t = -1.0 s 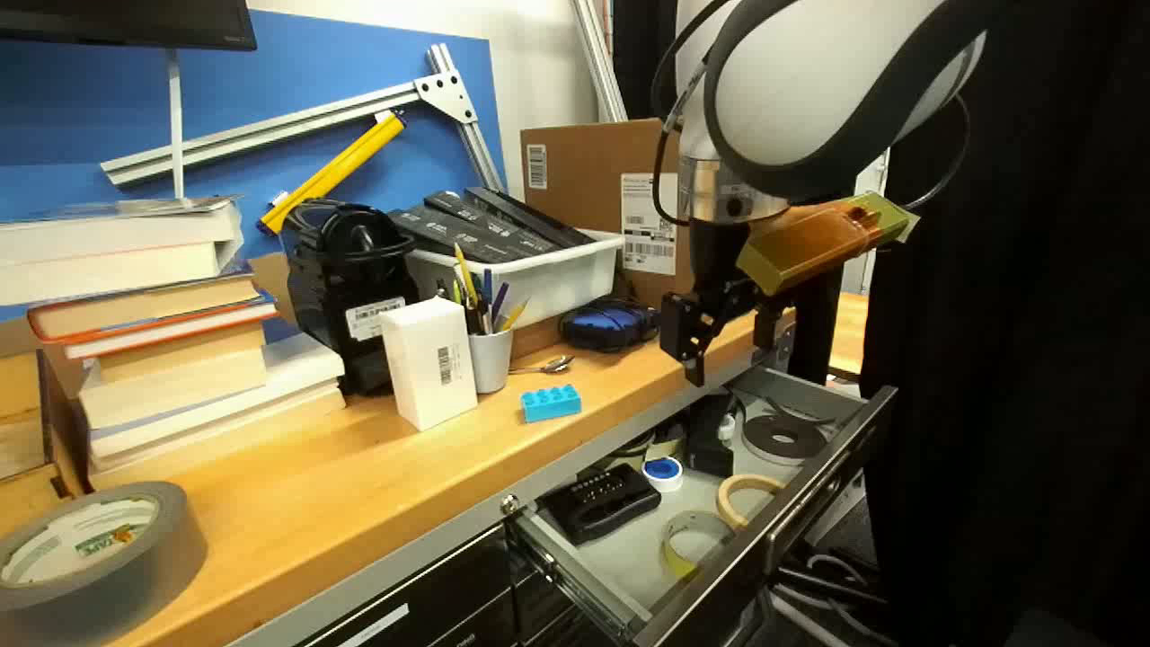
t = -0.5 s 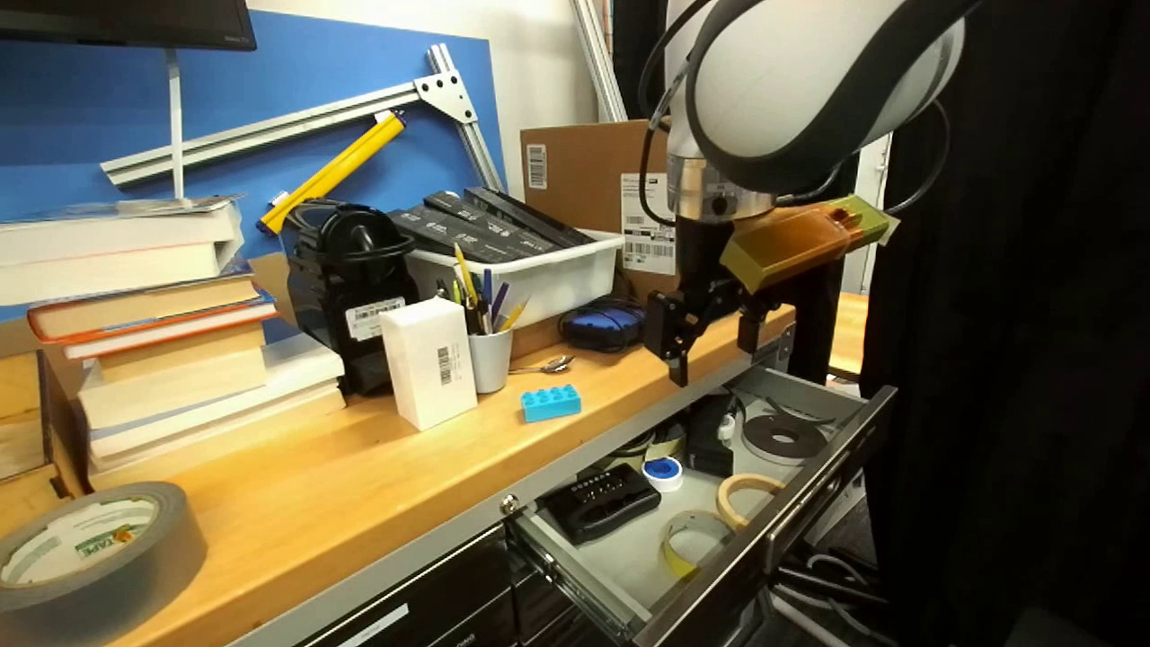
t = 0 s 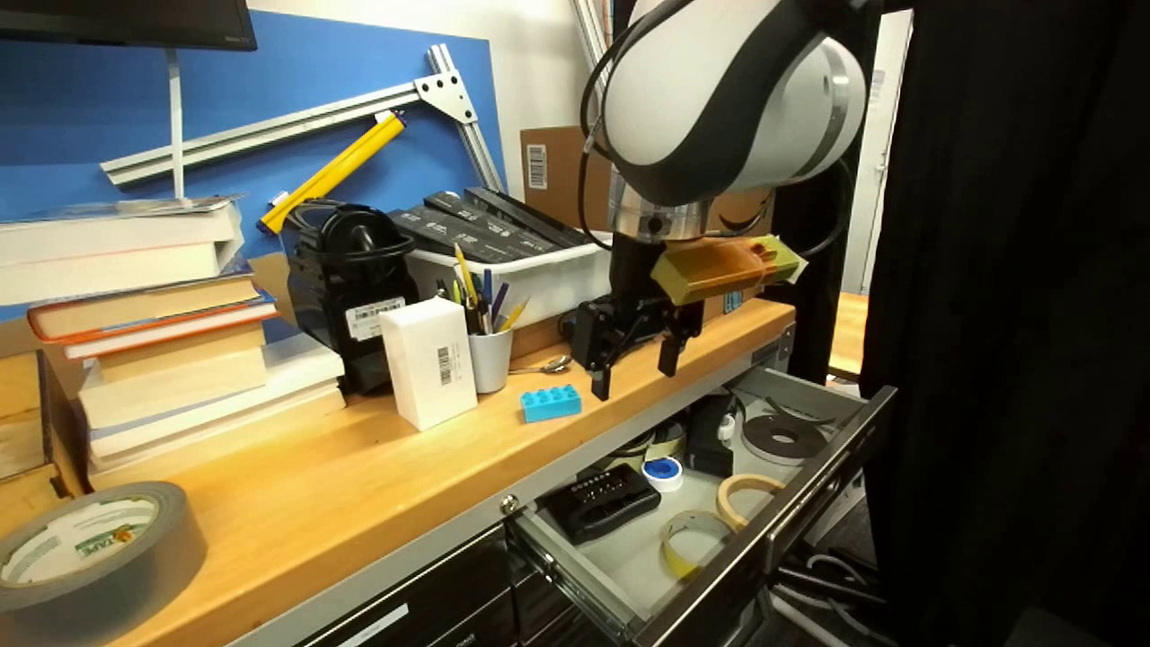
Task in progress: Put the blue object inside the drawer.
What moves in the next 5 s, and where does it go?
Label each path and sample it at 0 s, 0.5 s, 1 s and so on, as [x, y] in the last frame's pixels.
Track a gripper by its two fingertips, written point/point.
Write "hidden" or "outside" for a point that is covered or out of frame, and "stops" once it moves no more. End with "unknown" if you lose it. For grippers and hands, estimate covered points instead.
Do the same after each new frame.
blue toy brick: [552, 403] [552, 403] [550, 403] [561, 402] [606, 421] [681, 478] [705, 492] [718, 497] [712, 495] [703, 491] hidden
black metal drawer: [697, 496] [697, 496] [697, 496] [697, 496] [697, 496] [697, 496] [701, 499] [712, 505] [707, 501] [676, 489] [617, 469]
gripper: [664, 373]/[603, 396] [618, 402]/[555, 425] [588, 395]/[521, 421] [569, 402]/[516, 421] [664, 399]/[614, 425] [726, 464]/[670, 489] [801, 483]/[738, 518] [842, 482]/[782, 515] [905, 537]/[854, 581] [827, 521]/[763, 548] [719, 493]/[652, 500]

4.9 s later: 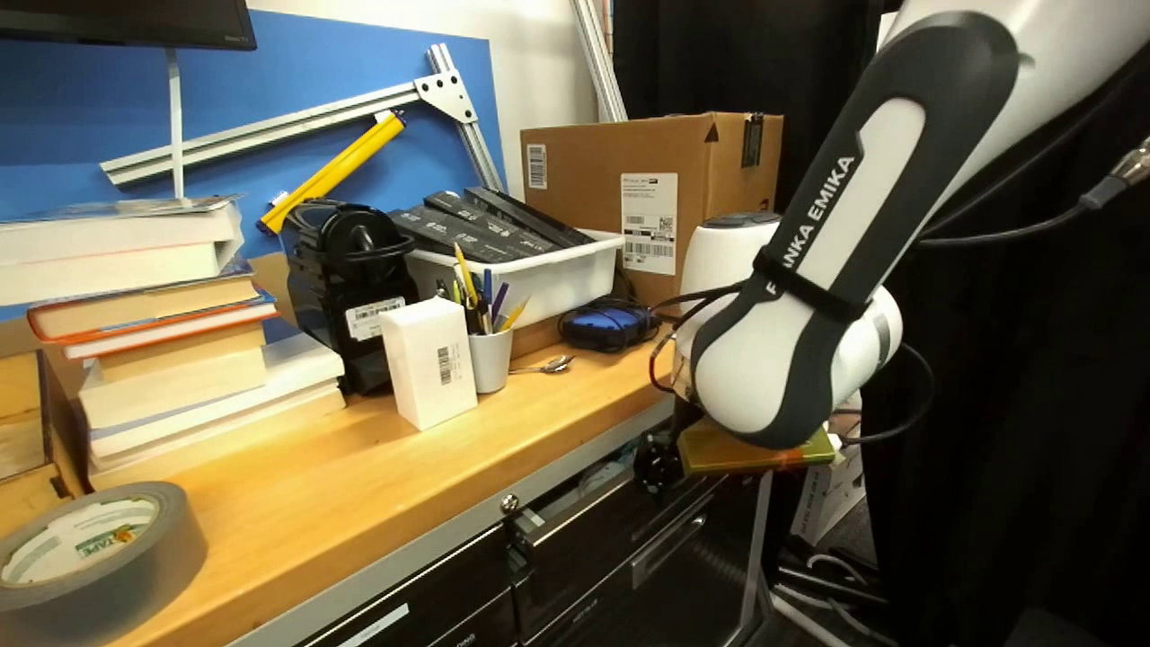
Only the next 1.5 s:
gripper: [729, 497]/[661, 506] [702, 482]/[636, 484] [744, 434]/[678, 451] [773, 374]/[716, 403]

